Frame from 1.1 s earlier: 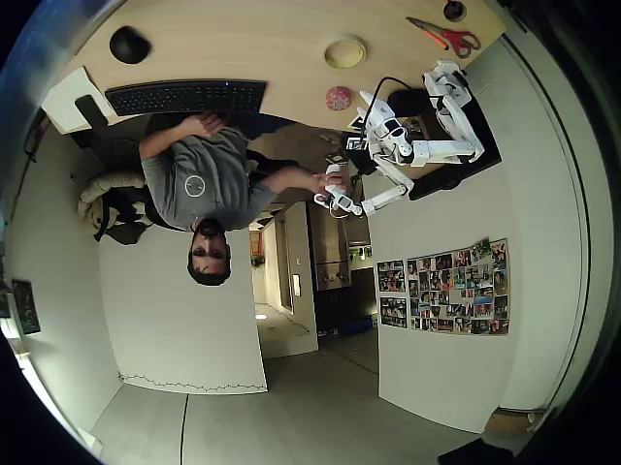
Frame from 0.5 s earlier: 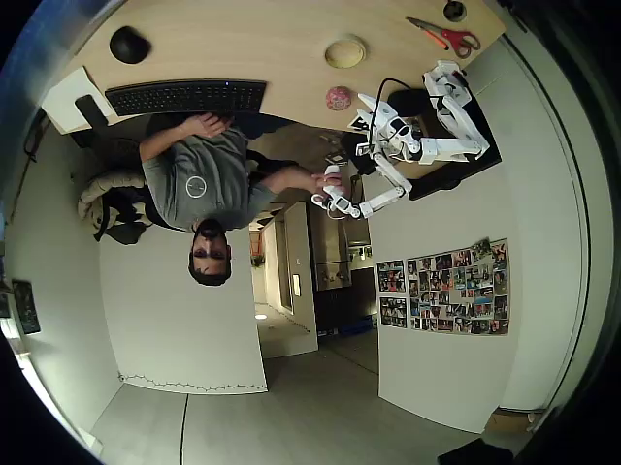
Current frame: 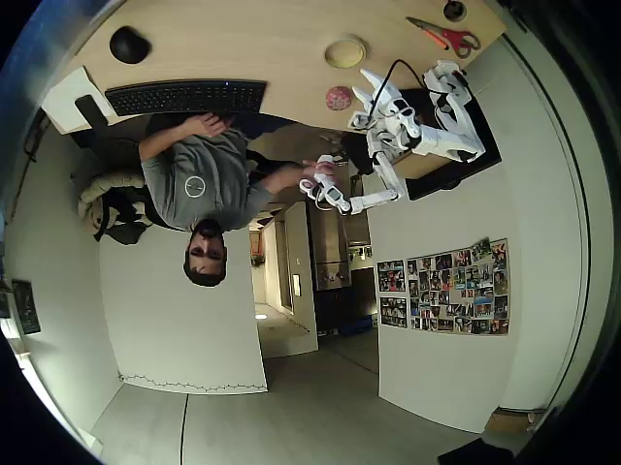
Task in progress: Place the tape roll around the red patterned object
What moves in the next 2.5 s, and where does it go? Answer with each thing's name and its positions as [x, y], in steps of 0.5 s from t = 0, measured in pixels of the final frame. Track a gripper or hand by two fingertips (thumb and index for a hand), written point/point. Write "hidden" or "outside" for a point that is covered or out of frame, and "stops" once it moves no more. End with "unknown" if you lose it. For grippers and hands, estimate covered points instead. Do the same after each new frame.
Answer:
beige masking tape roll: [345, 52] [345, 52] [349, 60] [343, 100] stops
white robot gripper: [361, 70]/[352, 87] [346, 64]/[340, 78] [342, 71]/[341, 79] [343, 111]/[345, 119] [342, 113]/[344, 122] [351, 112]/[347, 126]
human hand on the right: [307, 184]/[332, 172] [298, 179]/[321, 170] [303, 190]/[323, 182] [318, 208]/[336, 201] [315, 203]/[335, 196] [322, 211]/[343, 197]

